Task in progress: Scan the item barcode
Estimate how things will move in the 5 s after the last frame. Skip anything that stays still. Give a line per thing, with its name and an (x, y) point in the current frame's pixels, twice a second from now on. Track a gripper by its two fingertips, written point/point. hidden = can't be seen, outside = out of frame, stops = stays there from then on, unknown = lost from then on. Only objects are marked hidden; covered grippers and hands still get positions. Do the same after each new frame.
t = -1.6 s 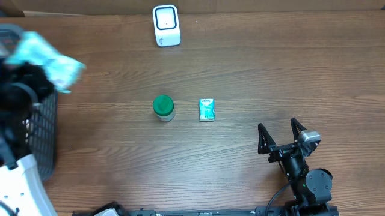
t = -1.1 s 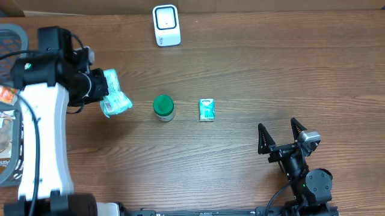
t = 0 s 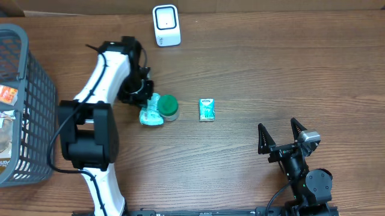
light teal wipes packet: (151, 110) (154, 111) (158, 112) stops
green-lidded jar: (168, 108) (173, 108) (177, 107) (181, 107) stops
robot's left gripper: (148, 106)/(148, 106) (151, 108)/(164, 107) (141, 90)/(157, 88) (24, 74)/(44, 59) outside outside/(2, 123) outside/(27, 132) outside/(23, 134) outside/(21, 132) (2, 126)/(30, 118) (3, 134)/(27, 127)

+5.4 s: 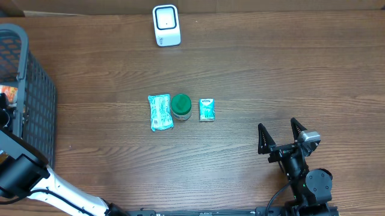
beige and brown snack pouch: (5, 132) (3, 120) (4, 88) (59, 77) (114, 67) (125, 112) (130, 115) (134, 119) (138, 122) stops
robot's left gripper: (12, 132)/(16, 130) (1, 121)/(3, 120) outside (10, 23)/(10, 23) (120, 63)/(120, 63) (131, 104)/(131, 104) (138, 120)/(138, 120) (141, 119)/(142, 119) (137, 125)/(156, 118) (127, 77)/(149, 70) (48, 41)/(86, 21)

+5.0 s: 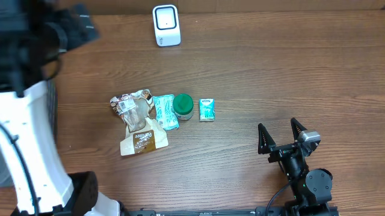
small orange tissue pack: hidden (7, 94) (7, 94) (7, 94) (7, 94) hidden hidden hidden (83, 21) (164, 61) (228, 95)
robot's left gripper: (48, 41)/(86, 21) outside outside outside/(1, 76) outside/(6, 85) (3, 102)/(13, 90) (11, 101)/(12, 100) outside (92, 30)/(92, 30) (202, 67)/(202, 67) (229, 96)/(229, 96)

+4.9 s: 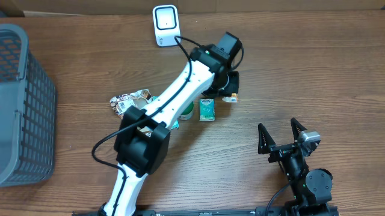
small orange tissue pack: (229, 93) (225, 104) stops
robot's left gripper: (229, 93)/(229, 93) (220, 98)/(237, 96) (195, 74)/(215, 72) (116, 69)/(139, 65) (78, 73)/(111, 66) (81, 90)/(112, 80) (84, 91)/(115, 81) (74, 84)/(106, 77) (54, 78)/(90, 76) (41, 81)/(76, 75) (49, 78)/(81, 72)

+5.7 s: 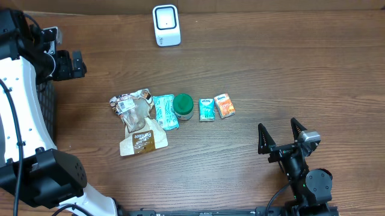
robot's right gripper: (261, 126)/(290, 120) (261, 126)/(290, 120) (259, 126)/(288, 118) (258, 115)/(288, 107) (241, 91)/(268, 90) (234, 95)/(256, 95) (240, 93)/(254, 95) (223, 104)/(227, 104) (215, 114)/(216, 114) (217, 115)/(218, 115) (229, 112)/(229, 112)

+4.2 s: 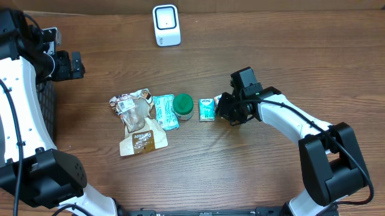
small orange tissue pack: (224, 106) (225, 105) (228, 101) (228, 101) (228, 101) (228, 101) (227, 103) hidden hidden (239, 97) (239, 97)
robot's right gripper: (217, 114)/(217, 114) (218, 115)/(218, 115) (236, 108)/(236, 108) (230, 92)/(230, 92) (212, 84)/(213, 84) (211, 90)/(211, 90) (215, 105)/(215, 105) (224, 105)/(224, 105) (233, 100)/(233, 100) (256, 81)/(256, 81) (252, 92)/(252, 92)

